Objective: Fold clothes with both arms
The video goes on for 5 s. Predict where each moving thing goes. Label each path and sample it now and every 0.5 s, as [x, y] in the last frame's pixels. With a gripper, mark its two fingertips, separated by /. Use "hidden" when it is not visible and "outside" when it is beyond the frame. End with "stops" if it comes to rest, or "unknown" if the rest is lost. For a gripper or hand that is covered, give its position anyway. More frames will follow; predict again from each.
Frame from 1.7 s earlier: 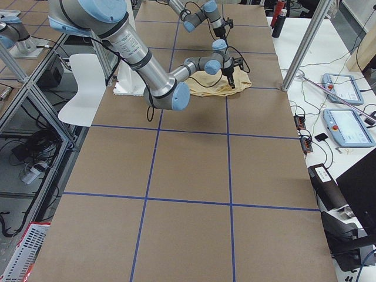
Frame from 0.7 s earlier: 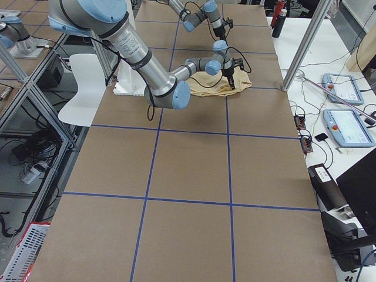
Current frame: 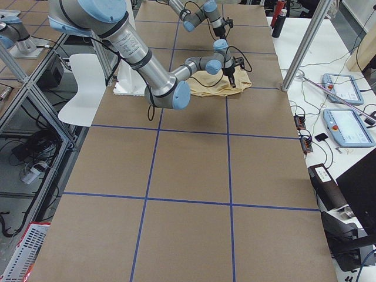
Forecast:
robot's left gripper: [227, 47]/[227, 53] [227, 47]/[226, 52] [227, 48]/[227, 53] [227, 48]/[227, 53] [227, 47]/[226, 52] [225, 46]/[225, 51] [217, 50]/[217, 53] [205, 55]/[206, 56] [188, 60]/[191, 62] [183, 65]/[186, 67] [184, 67]/[186, 69]
robot's right gripper: [234, 88]/[234, 88] [235, 89]/[235, 89] [235, 93]/[235, 93] [235, 94]/[235, 94] [233, 86]/[233, 90] [221, 79]/[220, 90] [207, 78]/[204, 89] [195, 78]/[190, 89] stops

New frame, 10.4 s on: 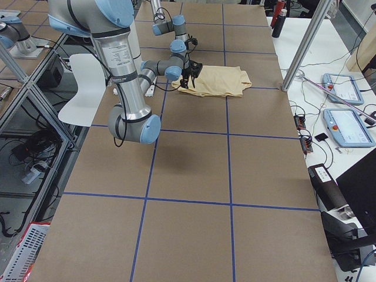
robot's right gripper: [193, 77]/[187, 88] [192, 76]/[185, 87] [188, 78]/[180, 87] [188, 80]/[179, 88] [188, 82]/[179, 90] [187, 84]/[178, 91] [187, 84]/[178, 91] [186, 85]/[180, 91] [184, 87]/[182, 89] [182, 88]/[182, 88] [178, 88]/[178, 88]

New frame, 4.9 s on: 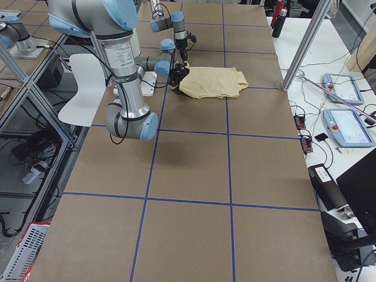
pale yellow shirt: [210, 82] [206, 82] [203, 81] [203, 81] [207, 80] [212, 79] [215, 79] [217, 79] stops
robot's left gripper: [185, 66]/[185, 66] [176, 67]/[176, 67] [170, 67]/[170, 68] [170, 64]/[170, 64] [184, 59]/[184, 59] [202, 53]/[203, 53] [216, 56]/[216, 56] [218, 57]/[218, 57] [219, 57]/[219, 57] [223, 61]/[223, 61] [224, 63]/[224, 64]
robot's right gripper: [179, 88]/[178, 88] [176, 89]/[176, 89] [172, 88]/[172, 88] [176, 86]/[175, 87] [189, 81]/[189, 81] [205, 78]/[205, 79] [223, 79]/[223, 80] [230, 81]/[229, 81] [232, 80]/[232, 81] [233, 83]/[233, 83] [233, 85]/[233, 86]

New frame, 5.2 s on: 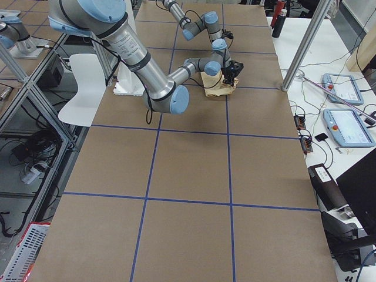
robot's left gripper: [224, 63]/[224, 64] [224, 63]/[224, 63] [222, 60]/[226, 63] [225, 52]/[229, 55] [223, 45]/[226, 48] [221, 43]/[225, 47] [221, 43]/[225, 46] [221, 43]/[225, 46] [222, 43]/[225, 46] [224, 40]/[227, 43] [225, 30]/[227, 34]
robot's right gripper: [233, 85]/[233, 86] [233, 84]/[233, 85] [236, 81]/[232, 87] [238, 76]/[232, 87] [232, 76]/[231, 86] [223, 73]/[225, 82] [224, 74]/[227, 82] [230, 79]/[232, 87] [235, 80]/[238, 88] [244, 79]/[246, 88] [254, 88]/[257, 99]

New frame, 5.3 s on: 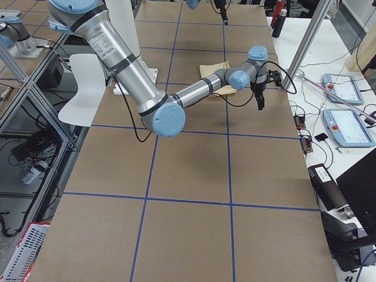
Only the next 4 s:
robot's left gripper: [227, 21]/[227, 26] [229, 14]/[229, 18] [228, 10]/[228, 15] outside/[226, 0] outside outside/[215, 0] stops
robot's right gripper: [257, 98]/[260, 110] [255, 116]/[258, 131] [248, 140]/[249, 156] [245, 161]/[246, 179] [229, 175]/[230, 196] [205, 178]/[204, 199] [199, 178]/[198, 199] [194, 178]/[192, 198] [195, 177]/[193, 197]

